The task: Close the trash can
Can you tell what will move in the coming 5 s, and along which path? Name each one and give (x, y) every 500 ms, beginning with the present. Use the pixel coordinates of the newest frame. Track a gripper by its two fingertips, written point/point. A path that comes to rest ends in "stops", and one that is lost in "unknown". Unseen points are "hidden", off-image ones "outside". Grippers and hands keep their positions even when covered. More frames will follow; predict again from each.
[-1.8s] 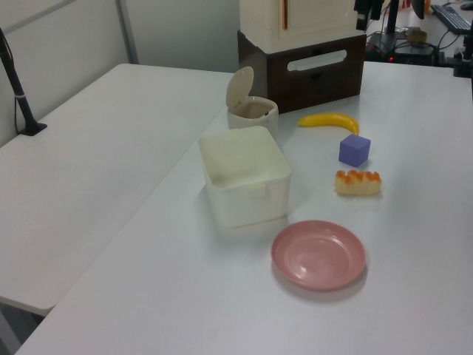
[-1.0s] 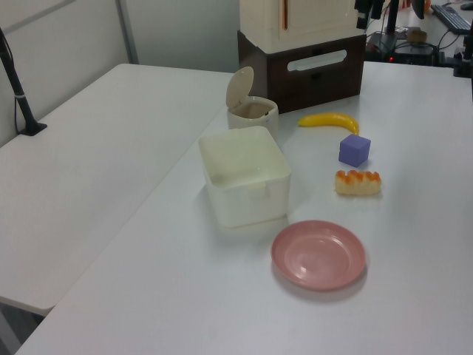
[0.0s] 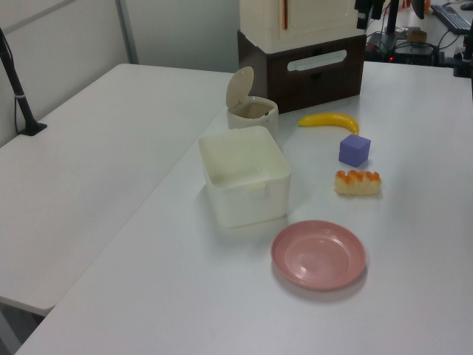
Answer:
gripper: (376, 19)/(361, 28) (376, 19)/(361, 28) (376, 19)/(361, 29) (376, 22)/(363, 32) (362, 44)/(361, 46) (321, 56)/(321, 56) (276, 64)/(276, 64) (251, 62)/(251, 62) (236, 57)/(236, 57) (237, 52)/(237, 52) (238, 56)/(238, 56)

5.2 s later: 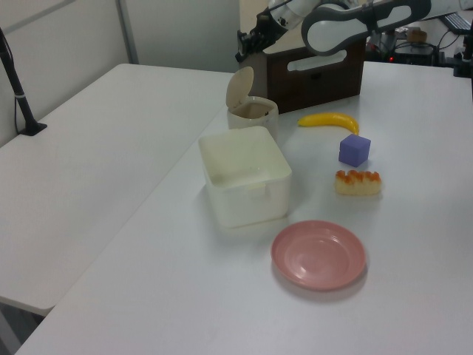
cream trash can lid: (239, 88) (240, 88) (243, 90) (245, 91) (247, 93) (249, 101) (251, 105) stops
gripper: (240, 59)/(239, 59) (241, 66)/(240, 66) (243, 76)/(243, 76) (250, 75)/(250, 75) (255, 78)/(255, 78) (260, 90)/(260, 90) (264, 99)/(264, 99) (267, 104)/(266, 104) (268, 104)/(267, 105) (268, 105)/(268, 105) (269, 89)/(269, 89)

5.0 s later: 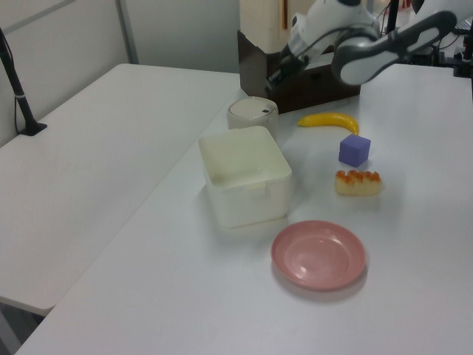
gripper: (269, 90)/(269, 91) (291, 57)/(291, 57) (351, 33)/(351, 33) (362, 37)/(362, 37) (365, 39)/(365, 39) (366, 37)/(366, 37) (368, 27)/(365, 29) (374, 21)/(361, 29) (374, 22)/(361, 30) (369, 24)/(352, 30) (363, 27)/(345, 32)

